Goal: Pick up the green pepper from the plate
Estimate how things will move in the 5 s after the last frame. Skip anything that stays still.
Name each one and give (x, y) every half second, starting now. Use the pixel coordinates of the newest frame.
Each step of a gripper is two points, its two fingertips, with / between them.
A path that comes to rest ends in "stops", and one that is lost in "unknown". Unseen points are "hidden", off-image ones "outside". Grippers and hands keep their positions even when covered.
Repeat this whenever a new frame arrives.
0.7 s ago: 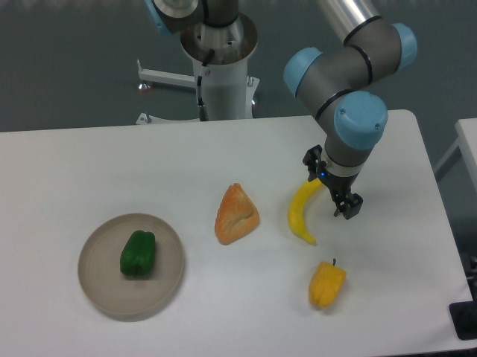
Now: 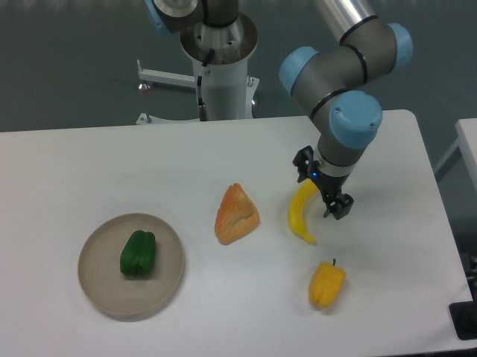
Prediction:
green pepper: (138, 254) (138, 254) (138, 254) (138, 254) (138, 254) (132, 257) (164, 248) (197, 240) (265, 213) (315, 191) (340, 181)
gripper: (329, 215)/(305, 183) (252, 216)/(220, 192) (212, 219)/(176, 201) (171, 230)/(131, 216) (157, 248)/(117, 237) (149, 259)/(114, 249) (131, 255)/(131, 255) (197, 241)/(197, 241) (265, 211)/(265, 211) (319, 190)/(319, 190) (354, 186)/(354, 186)

